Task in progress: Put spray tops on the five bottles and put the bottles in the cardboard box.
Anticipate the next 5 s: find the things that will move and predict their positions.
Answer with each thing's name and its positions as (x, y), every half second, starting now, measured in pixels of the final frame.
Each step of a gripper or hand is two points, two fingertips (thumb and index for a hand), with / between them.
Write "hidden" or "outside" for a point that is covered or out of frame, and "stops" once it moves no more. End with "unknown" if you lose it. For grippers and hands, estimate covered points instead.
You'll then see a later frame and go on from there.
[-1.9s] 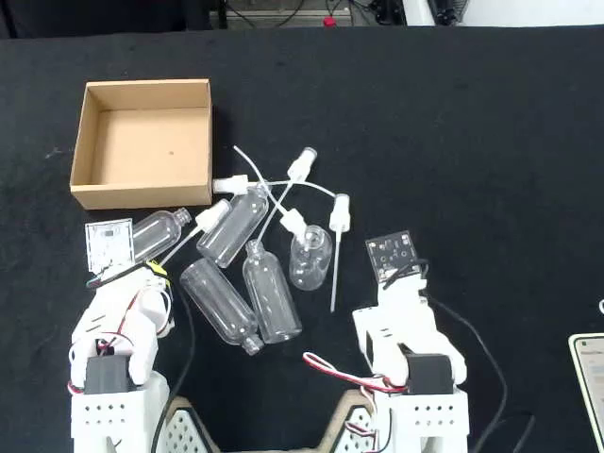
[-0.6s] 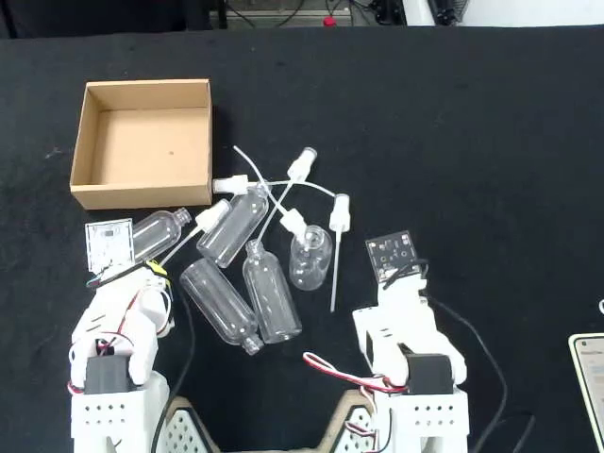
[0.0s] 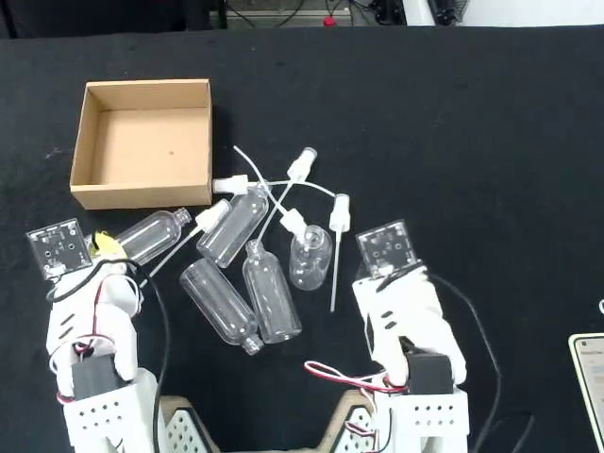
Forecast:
clear plastic bottle: (311, 258) (311, 258) (311, 258) (311, 258) (311, 258) (311, 258) (311, 258) (309, 252) (308, 243) (245, 228) (190, 225)
left gripper: (89, 235)/(98, 232) (115, 259)/(126, 261) (151, 264)/(174, 277) (230, 238)/(270, 262) (262, 232)/(312, 264) (280, 235)/(332, 274) (289, 234)/(336, 272) (299, 228)/(340, 257) (302, 222)/(340, 245) (235, 207)/(283, 226) (175, 204)/(228, 221)
right gripper: (363, 260)/(373, 257) (375, 264)/(385, 260) (372, 264)/(382, 260) (436, 243)/(446, 244) (447, 242)/(458, 244) (448, 242)/(459, 244) (448, 242)/(459, 244) (448, 242)/(459, 244) (447, 243)/(457, 246) (445, 244)/(456, 247) (422, 234)/(438, 235)

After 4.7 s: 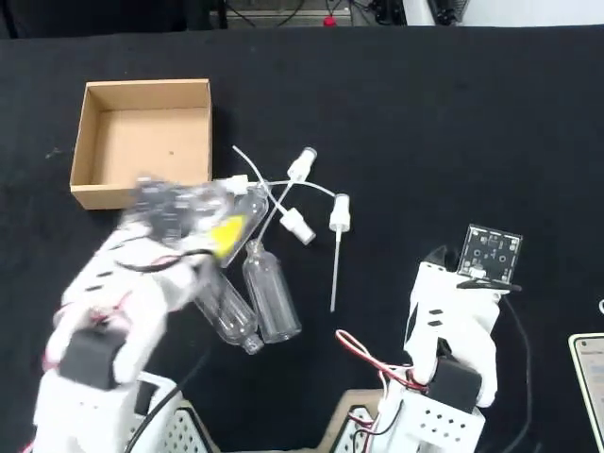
clear plastic bottle: (202, 219) (182, 230) (162, 241) (145, 249) (145, 249) (145, 249) (196, 249) (242, 265) (261, 271) stops
white spray top with tube: (338, 238) (338, 238) (338, 238) (338, 238) (339, 238) (344, 245) (372, 181) (331, 172) (308, 174) (296, 184) (283, 195)
left gripper: (189, 198)/(243, 215) (166, 208)/(218, 224) (143, 218)/(192, 233) (125, 226)/(171, 241) (125, 226)/(172, 241) (126, 226)/(172, 241) (185, 226)/(233, 249) (229, 243)/(274, 275) (248, 249)/(292, 284) (249, 248)/(293, 281) (248, 247)/(293, 279)
right gripper: (445, 244)/(456, 247) (407, 226)/(426, 227) (369, 208)/(396, 207) (337, 197)/(369, 195) (335, 214)/(355, 213) (339, 221)/(357, 221) (364, 143)/(396, 143) (320, 139)/(360, 136) (294, 146)/(337, 140) (280, 160)/(322, 151) (266, 175)/(307, 163)

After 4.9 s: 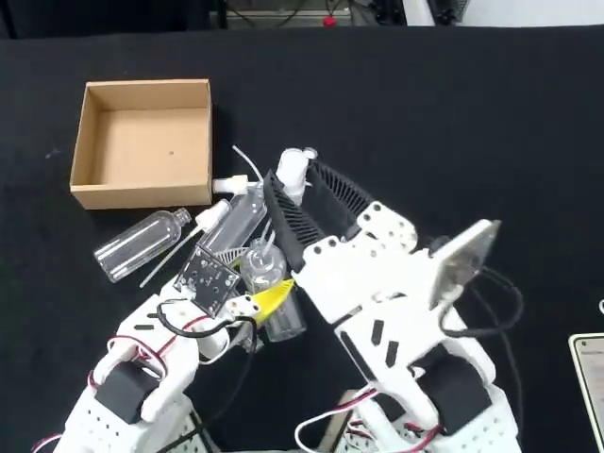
clear plastic bottle: (262, 270) (255, 267) (253, 265) (252, 264) (239, 257) (176, 230) (151, 203) (131, 153) (123, 120) (119, 104) (115, 104)
white spray top with tube: (286, 192) (270, 208) (260, 223) (251, 238) (230, 244) (164, 216) (136, 190) (117, 132) (113, 97) (111, 81) (105, 80)
left gripper: (250, 247)/(294, 279) (241, 245)/(287, 275) (237, 243)/(283, 272) (233, 242)/(280, 269) (215, 236)/(267, 258) (144, 213)/(207, 217) (118, 191)/(183, 189) (105, 140)/(160, 143) (103, 107)/(152, 109) (102, 91)/(146, 92) (97, 92)/(139, 91)
right gripper: (269, 171)/(311, 160) (256, 190)/(291, 178) (265, 195)/(299, 178) (279, 196)/(315, 174) (297, 197)/(334, 173) (331, 199)/(367, 189) (346, 220)/(384, 214) (349, 226)/(388, 220) stops

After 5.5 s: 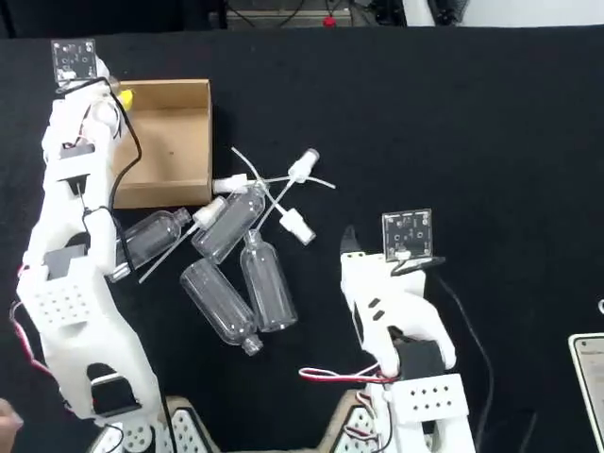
left gripper: (92, 93)/(131, 91) (91, 91)/(131, 88) (87, 92)/(128, 89) (85, 93)/(127, 90) (82, 93)/(128, 91) (75, 95)/(127, 97) (69, 107)/(127, 113) (94, 143)/(149, 162) (134, 181)/(178, 215) (140, 196)/(175, 226) (145, 210)/(172, 238)
human hand: (19, 423)/(8, 404) (22, 419)/(9, 403) (28, 433)/(20, 411) (28, 438)/(25, 394) outside outside outside outside outside outside outside

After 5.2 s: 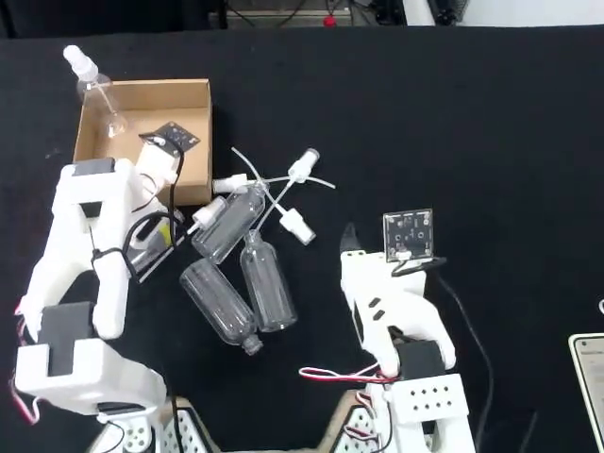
clear plastic bottle: (142, 247) (130, 252) (126, 254) (138, 250) (150, 246) (151, 239) (135, 215) (138, 220) (138, 220) (138, 220) (137, 226)
left gripper: (147, 216)/(171, 243) (128, 229)/(153, 253) (123, 225)/(153, 235) (130, 228)/(164, 235) (138, 231)/(174, 236) (138, 233)/(175, 238) (143, 230)/(169, 234) (153, 236)/(171, 240) (108, 229)/(124, 232) (104, 216)/(119, 213) (113, 218)/(128, 214)
right gripper: (350, 222)/(389, 218) (350, 222)/(389, 218) (350, 222)/(389, 218) (329, 229)/(366, 220) (307, 236)/(343, 222) (291, 225)/(325, 209) (288, 229)/(319, 213) (289, 230)/(315, 216) (291, 234)/(311, 220) stops

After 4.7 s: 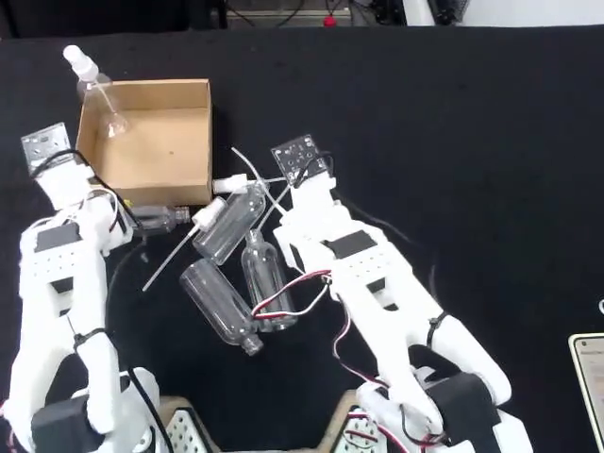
clear plastic bottle: (138, 220) (137, 230) (136, 240) (136, 254) (136, 270) (130, 271) (103, 277) (76, 284) (52, 290) (36, 299) (26, 304)
left gripper: (113, 209)/(128, 203) (113, 224)/(128, 222) (112, 240)/(127, 241) (111, 242)/(127, 247) (115, 233)/(135, 247) (132, 251)/(159, 292) (105, 252)/(135, 287) (78, 252)/(111, 283) (52, 255)/(89, 281) (31, 264)/(70, 289) (19, 270)/(59, 293)

